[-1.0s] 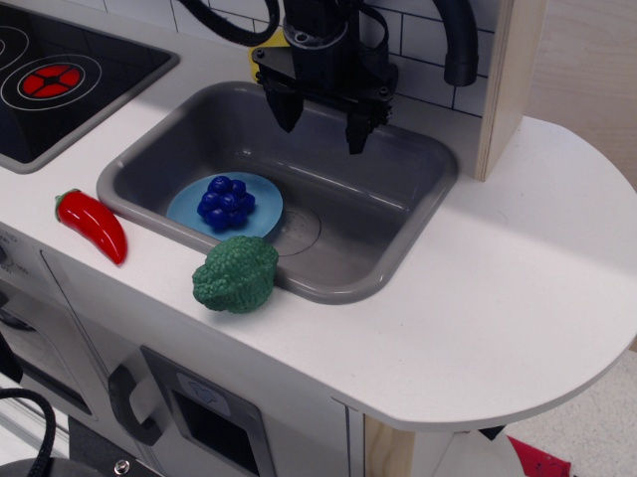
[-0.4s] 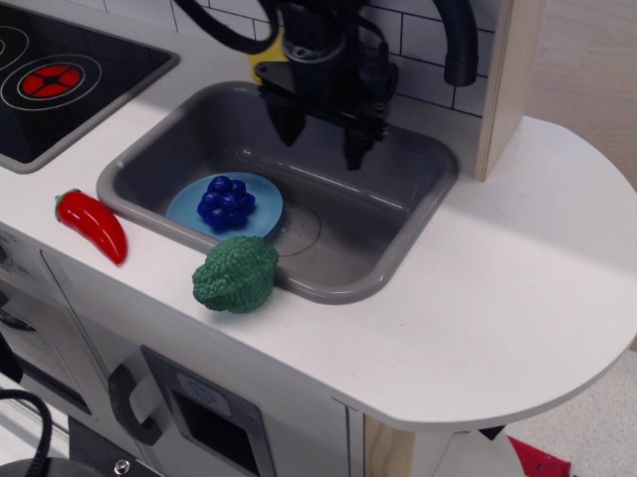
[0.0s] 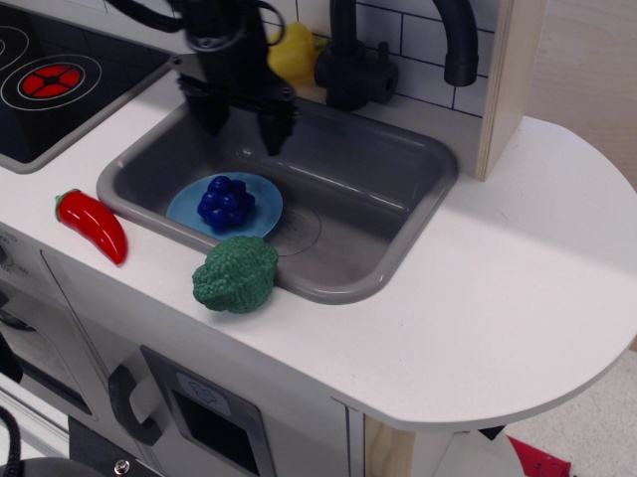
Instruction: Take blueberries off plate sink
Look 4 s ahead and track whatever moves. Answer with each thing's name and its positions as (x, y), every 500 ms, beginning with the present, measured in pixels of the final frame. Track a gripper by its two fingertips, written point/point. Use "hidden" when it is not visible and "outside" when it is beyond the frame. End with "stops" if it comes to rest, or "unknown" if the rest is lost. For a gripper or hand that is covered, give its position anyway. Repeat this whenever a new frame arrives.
dark blue blueberry cluster: (226, 203) (226, 203) (226, 203) (226, 203) (226, 203) (232, 194) (237, 163) (313, 194) (345, 242)
black robot gripper: (213, 134)/(273, 155) (188, 147)/(247, 164) (185, 172)/(245, 189) (188, 192)/(248, 206) (190, 203)/(250, 216) (203, 196)/(246, 205) (209, 167)/(254, 174) (287, 196)/(335, 205) (317, 233)/(367, 243)

